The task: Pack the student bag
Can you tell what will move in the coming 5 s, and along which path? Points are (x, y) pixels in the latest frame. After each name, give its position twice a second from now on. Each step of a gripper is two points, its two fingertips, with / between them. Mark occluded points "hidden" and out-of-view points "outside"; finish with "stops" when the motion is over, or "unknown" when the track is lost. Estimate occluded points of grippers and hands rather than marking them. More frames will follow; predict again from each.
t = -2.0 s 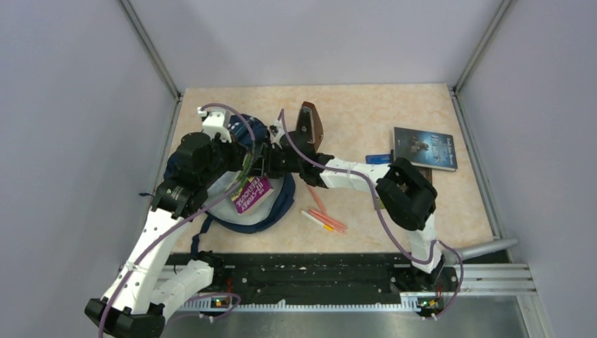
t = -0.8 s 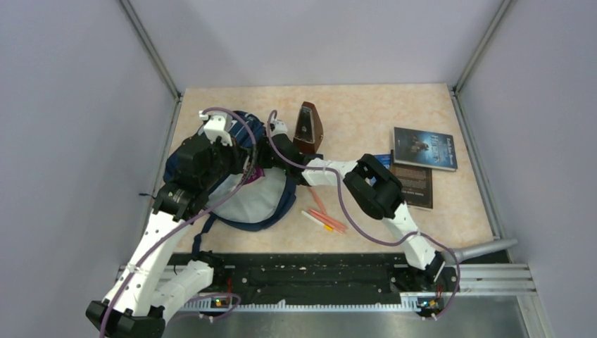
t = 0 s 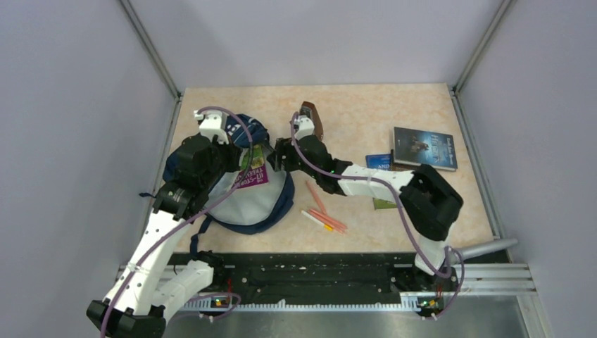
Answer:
dark blue hardcover book: (424, 148) (424, 148) (424, 148) (424, 148) (425, 149) (427, 150) (428, 148) (410, 140) (377, 163) (357, 171) (356, 175)
robot's right gripper: (268, 157)/(283, 154) (344, 152)/(366, 151) (373, 145)/(393, 142) (390, 142)/(405, 137) (396, 142)/(406, 137) (399, 139)/(403, 136) (406, 140)/(408, 139) (405, 127)/(408, 126) (369, 138)/(372, 137) (352, 149)/(355, 148) (345, 153)/(356, 148)

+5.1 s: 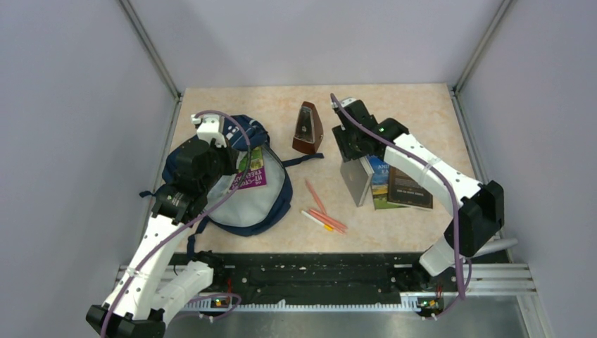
dark blue hardcover book: (357, 176) (356, 176) (340, 166) (304, 179) (286, 178) (273, 173) (260, 169) (248, 164) (247, 167) (250, 173) (251, 174)
robot's right gripper: (345, 154)/(356, 150) (349, 156)/(353, 154) (347, 150)/(351, 149) (310, 168)/(313, 168) (294, 169)/(297, 169) (286, 155)/(289, 156) (270, 152)/(273, 153) (249, 152)/(251, 153) (253, 163)/(268, 165) (262, 165)/(283, 162) (306, 163)/(330, 157)

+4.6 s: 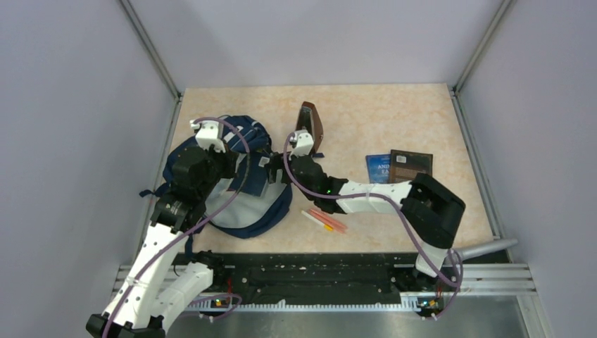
dark brown book: (410, 179) (410, 179) (410, 179) (410, 179) (410, 176) (409, 172) (408, 170) (404, 159) (398, 148) (384, 157) (384, 185)
robot's right gripper: (266, 165)/(288, 160) (328, 160)/(352, 158) (410, 171)/(429, 188) (423, 186)/(434, 210) (420, 191)/(424, 214) (420, 191)/(421, 204) (424, 196)/(424, 196) (428, 184)/(428, 184) (416, 153)/(416, 153) (405, 123)/(405, 123) (388, 140)/(400, 142)

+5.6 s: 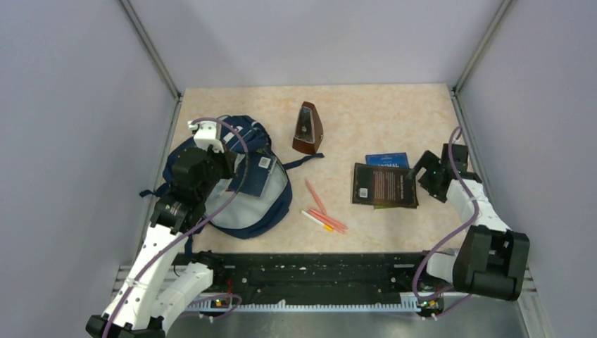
dark brown book: (384, 185) (384, 184) (382, 181) (387, 179) (367, 168) (336, 168) (314, 188) (311, 196) (311, 197) (325, 183) (366, 148)
robot's left gripper: (230, 154)/(230, 154) (230, 154)/(230, 154) (231, 154)/(231, 154) (232, 150)/(253, 154) (269, 145)/(285, 154) (308, 142)/(320, 159) (313, 159)/(317, 169) (313, 176)/(314, 177) (313, 175)/(313, 176) (303, 160)/(312, 175) (273, 182)/(292, 194)
robot's right gripper: (409, 178)/(429, 192) (402, 173)/(419, 185) (411, 176)/(411, 176) (420, 166)/(420, 166) (387, 147)/(387, 147) (345, 141)/(345, 141) (322, 158)/(322, 158) (323, 174)/(328, 154) (319, 187)/(319, 177) (321, 175)/(321, 175) (379, 142)/(380, 142)

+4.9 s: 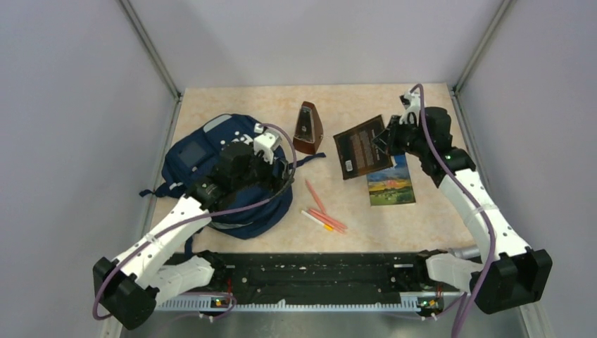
dark brown book: (363, 148) (377, 148) (365, 157) (342, 169) (318, 180) (286, 181) (264, 173) (258, 171) (252, 167) hidden hidden
robot's left gripper: (271, 168)/(291, 180) (264, 196)/(281, 202) (263, 202)/(271, 204) (257, 175)/(257, 175) (240, 149)/(240, 149) (233, 150)/(233, 150) stops
robot's right gripper: (373, 140)/(373, 140) (389, 143)/(389, 143) (390, 144)/(391, 145) (381, 147)/(382, 147) (329, 174)/(330, 174) (299, 173)/(299, 174) (275, 167)/(275, 167) (269, 162)/(269, 162) (265, 164)/(266, 164) (246, 155)/(248, 155) (247, 161)/(266, 161)

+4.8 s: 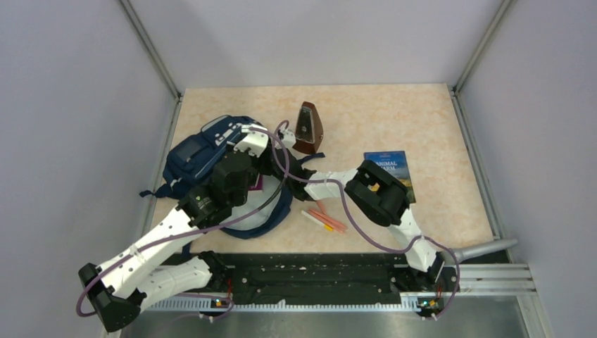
Animal Farm book: (389, 178) (389, 178) (389, 178) (389, 178) (389, 178) (388, 177) (384, 174) (378, 170) (374, 167) (370, 163) (366, 159)
robot's right gripper: (244, 157)/(255, 159) (261, 162)/(281, 159) (335, 152)/(360, 153) (405, 174)/(425, 189) (400, 185)/(418, 199) (398, 187)/(414, 200) (397, 184)/(406, 193) (390, 188)/(396, 195) (390, 186)/(390, 186) (384, 180)/(384, 180) (376, 176)/(376, 177)

